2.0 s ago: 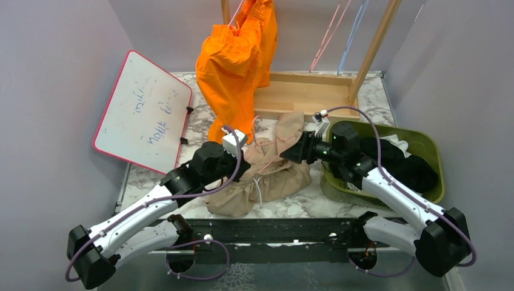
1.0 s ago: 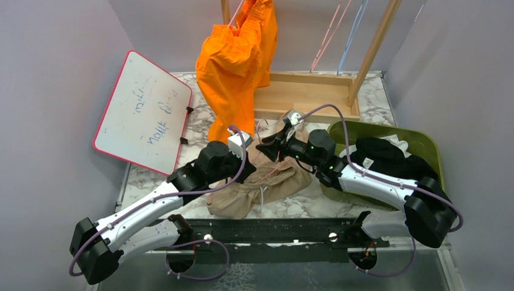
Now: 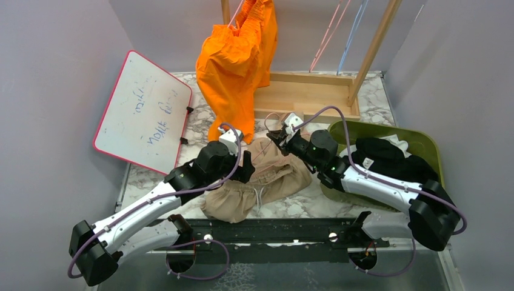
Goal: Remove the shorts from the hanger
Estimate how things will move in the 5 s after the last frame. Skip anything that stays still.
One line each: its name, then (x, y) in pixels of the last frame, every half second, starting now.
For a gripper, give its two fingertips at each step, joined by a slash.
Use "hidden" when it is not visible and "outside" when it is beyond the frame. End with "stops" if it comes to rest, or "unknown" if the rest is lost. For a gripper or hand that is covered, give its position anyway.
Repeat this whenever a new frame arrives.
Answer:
pink wire hanger: (263, 153) (266, 148) (266, 149) (266, 151) (264, 153) (261, 147) (256, 128) (254, 90) (275, 56) (296, 28) (311, 19)
robot's left gripper: (235, 161)/(254, 168) (223, 156)/(243, 161) (237, 162)/(245, 167) (241, 174)/(247, 178) (238, 185)/(241, 186) (237, 185)/(237, 185) (233, 175)/(233, 175) (234, 139)/(234, 139) (258, 107)/(258, 107) (275, 77)/(275, 77) (291, 66)/(291, 67)
robot's right gripper: (268, 132)/(268, 132) (271, 124)/(272, 123) (275, 120)/(276, 120) (273, 124)/(273, 124) (271, 126)/(271, 126) (269, 127)/(271, 125) (272, 126)/(279, 121) (297, 142)/(310, 139) (295, 147)/(307, 146) (293, 148)/(306, 148) (292, 150)/(304, 150)

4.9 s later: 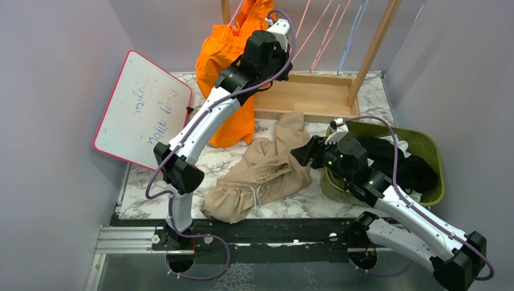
beige shorts: (262, 174) (262, 174) (262, 174) (262, 174) (262, 174) (261, 173) (258, 177) (257, 181) (269, 170) stops
robot's left gripper: (290, 65)/(290, 65) (292, 69)/(295, 70) (271, 85)/(288, 91) (227, 128)/(251, 137) (199, 148)/(224, 152) (184, 148)/(211, 147) stops
robot's right gripper: (292, 150)/(304, 149) (292, 153)/(303, 153) (286, 156)/(298, 155) (271, 177)/(279, 166) (256, 186)/(250, 164) (255, 198)/(250, 178) (249, 197)/(246, 176) (251, 196)/(251, 196) (258, 172)/(261, 168) (247, 172)/(264, 155) (253, 189)/(269, 171)

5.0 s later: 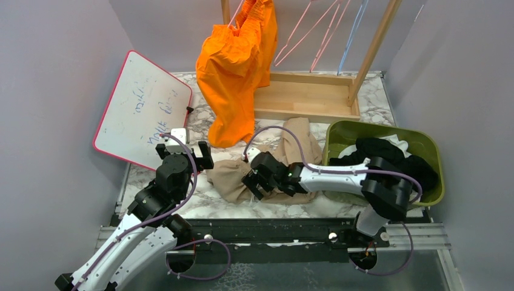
beige shorts: (271, 169) (270, 170) (268, 172) (263, 173) (266, 167) (297, 161) (336, 141) (346, 137) (374, 141) (385, 143) (371, 145)
robot's right gripper: (254, 189)/(269, 171) (253, 176)/(271, 160) (254, 187)/(269, 172) (252, 184)/(253, 184) (256, 172)/(256, 171) (297, 156)/(298, 156) (343, 134)/(344, 135) (351, 122)/(352, 123) (383, 128)/(384, 128) (406, 143)/(407, 144) (356, 142)/(357, 142)

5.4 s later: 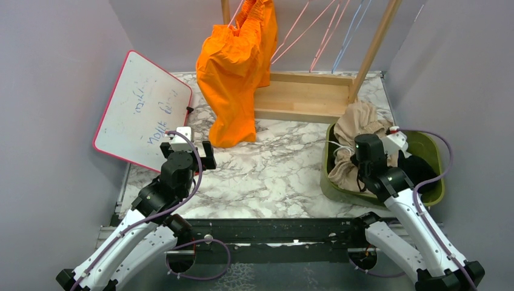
beige shorts: (360, 146) (357, 151) (357, 154) (358, 155) stops
orange shorts: (237, 68) (237, 68) (237, 68) (237, 68) (237, 68) (237, 68) (237, 68) (237, 68) (237, 68) (241, 68) (247, 68)
robot's left gripper: (185, 149)/(212, 148) (185, 149)/(212, 148) (185, 149)/(212, 148) (185, 149)/(212, 148) (185, 149)/(212, 148) (185, 148)/(212, 148) (178, 115)/(206, 113) (186, 58)/(210, 62) (206, 48)/(222, 53) (216, 42)/(227, 46) (225, 47)/(225, 47)
robot's right gripper: (361, 151)/(362, 152) (351, 165)/(356, 169) (368, 134)/(379, 143) (346, 124)/(358, 130) (343, 140)/(357, 147) (315, 139)/(328, 137) (302, 159)/(308, 151) (299, 164)/(303, 155) stops

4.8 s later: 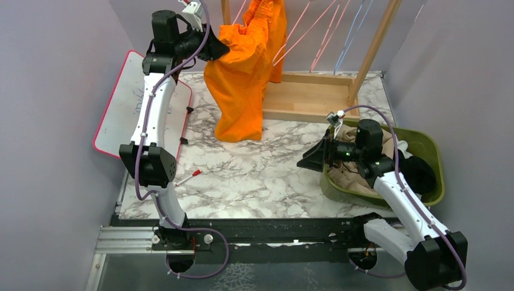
orange shorts: (245, 68) (251, 68) (258, 69) (258, 69) (256, 67) (258, 65) (264, 62) (269, 61) (259, 76) (251, 95) (249, 124)
pink wire hanger: (244, 19) (248, 19) (253, 19) (254, 20) (252, 16) (253, 17) (252, 15) (249, 16) (240, 32) (235, 57) (237, 98)
robot's left gripper: (223, 46)/(227, 47) (232, 49)/(232, 49) (237, 46)/(238, 46) (235, 47)/(240, 50) (233, 39)/(248, 44) (241, 49)/(241, 49) (248, 48)/(249, 48) (244, 37)/(244, 37) (233, 60)/(234, 60) (217, 109)/(217, 109) (222, 150)/(222, 150)

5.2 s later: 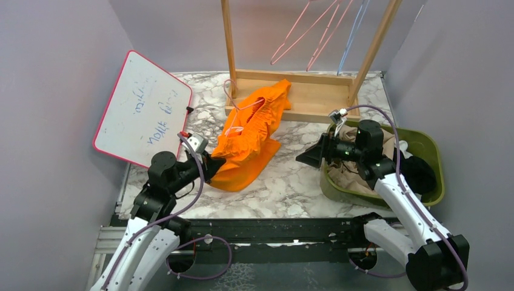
orange shorts: (248, 137) (262, 140) (270, 145) (270, 151) (269, 157) (269, 164) (268, 167) (266, 169) (264, 170) (258, 169) (254, 167)
pink wire hanger: (239, 117) (257, 127) (267, 130) (268, 135) (269, 141) (267, 149) (262, 160) (256, 165) (255, 165) (249, 155) (245, 148)
robot's left gripper: (225, 158)/(226, 159) (237, 164)/(237, 165) (244, 165)/(244, 165) (243, 171)/(243, 171) (241, 174)/(242, 174) (230, 153)/(244, 164) (239, 144)/(252, 152) (251, 153)/(255, 157) (252, 150)/(254, 151) (250, 149)/(250, 149) (243, 141)/(243, 141)
robot's right gripper: (297, 157)/(305, 151) (302, 150)/(309, 140) (307, 138)/(318, 124) (298, 135)/(305, 118) (288, 142)/(289, 140) (287, 151)/(287, 150) (277, 164)/(277, 163) (270, 169)/(270, 168) (269, 169)/(269, 168) (269, 169)/(270, 156) (278, 146)/(288, 140)

